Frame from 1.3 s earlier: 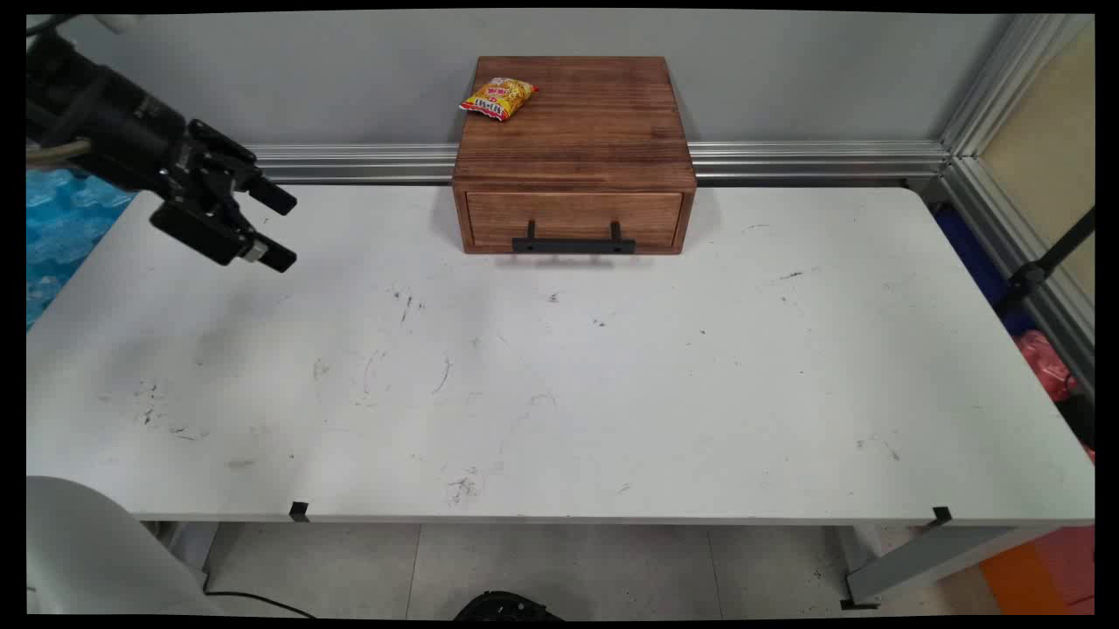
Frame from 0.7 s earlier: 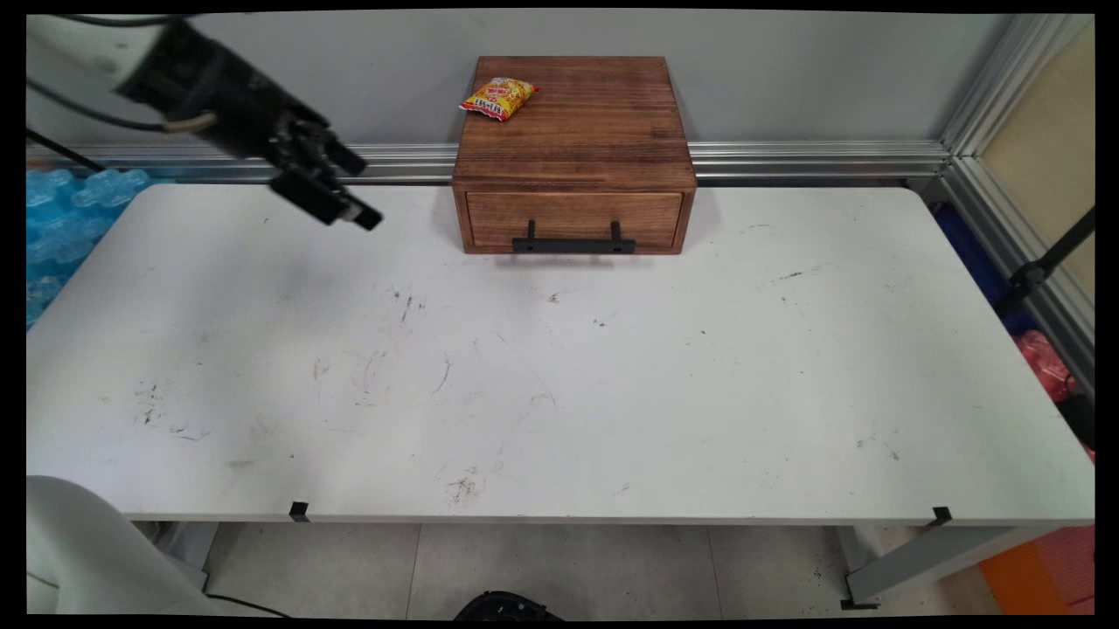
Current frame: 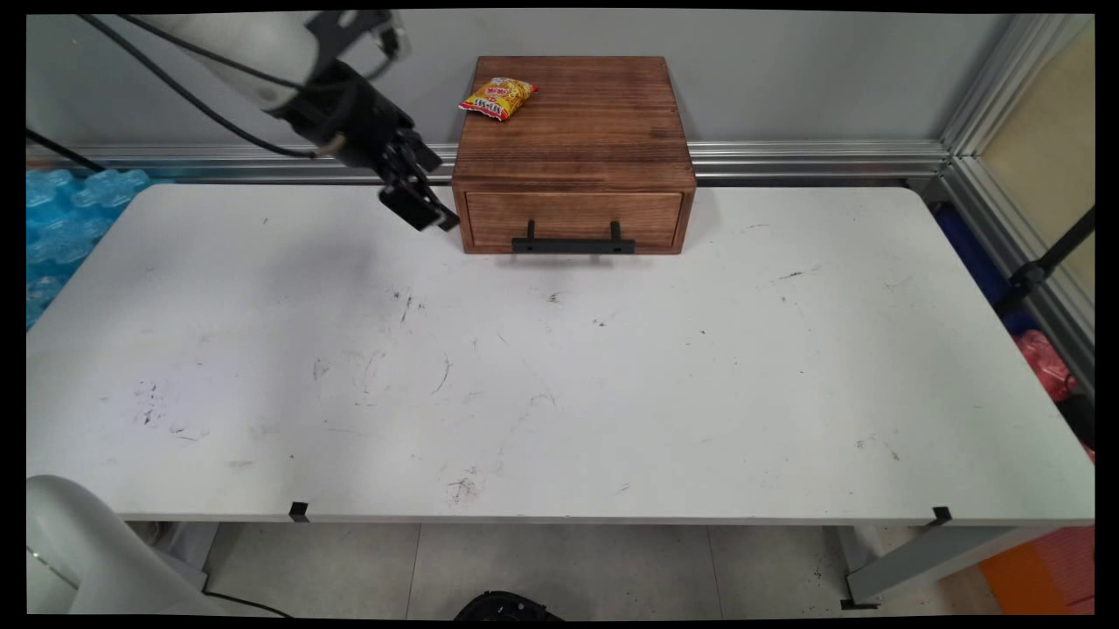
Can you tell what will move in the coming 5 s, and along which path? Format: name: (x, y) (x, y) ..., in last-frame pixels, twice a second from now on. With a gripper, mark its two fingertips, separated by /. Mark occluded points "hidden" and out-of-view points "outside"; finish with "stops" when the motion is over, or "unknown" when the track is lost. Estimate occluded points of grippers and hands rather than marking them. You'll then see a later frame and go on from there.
wooden drawer with black handle: (572, 159) (572, 159) (572, 159) (572, 159) (572, 159) (572, 159) (572, 160) (572, 165) (572, 173) (573, 189) (573, 204)
black robot gripper: (453, 224)/(435, 166) (495, 254)/(479, 194) (532, 265)/(517, 204) (562, 271)/(549, 212) (576, 279)/(564, 221) (585, 286)/(573, 230) (591, 293)/(579, 237) (596, 303)/(584, 246) (601, 314)/(589, 257) (600, 337)/(587, 278) (598, 360)/(586, 299)

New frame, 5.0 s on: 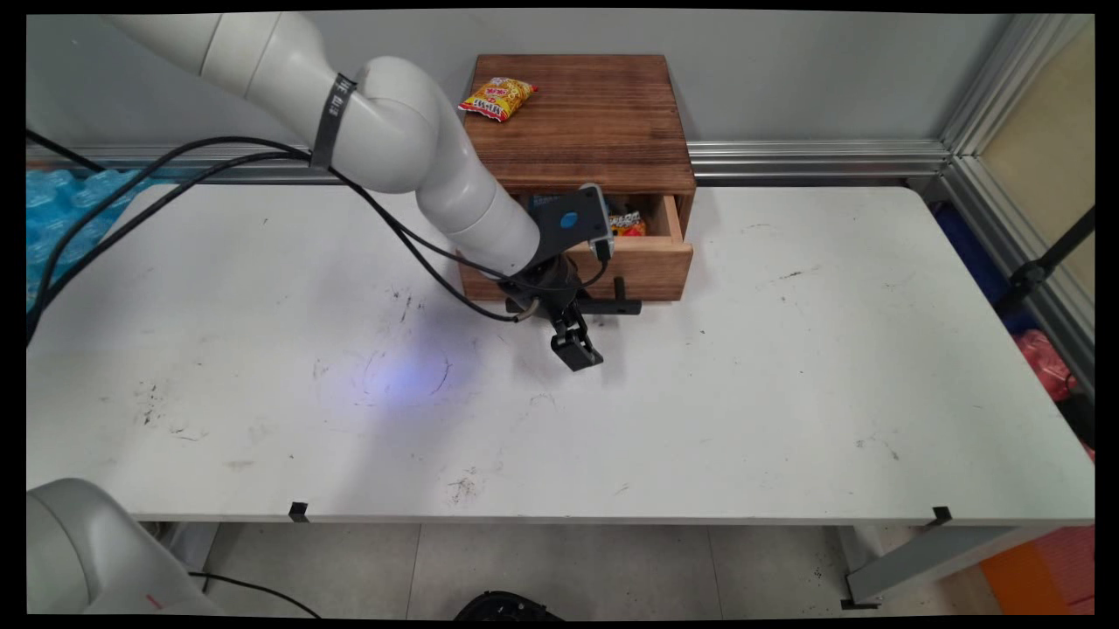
wooden drawer with black handle: (573, 204) (574, 218) (575, 231) (575, 239) (576, 248) (576, 256) (577, 263) (577, 270) (577, 276) (578, 283) (579, 289)
black robot gripper: (598, 360)/(586, 299) (597, 379)/(585, 315) (596, 398)/(584, 332) (593, 410)/(582, 343) (590, 423)/(579, 354) (586, 438)/(577, 366) (583, 452)/(574, 378) (585, 462)/(577, 387) (586, 472)/(578, 396) (584, 484)/(576, 405) (582, 495)/(574, 415)

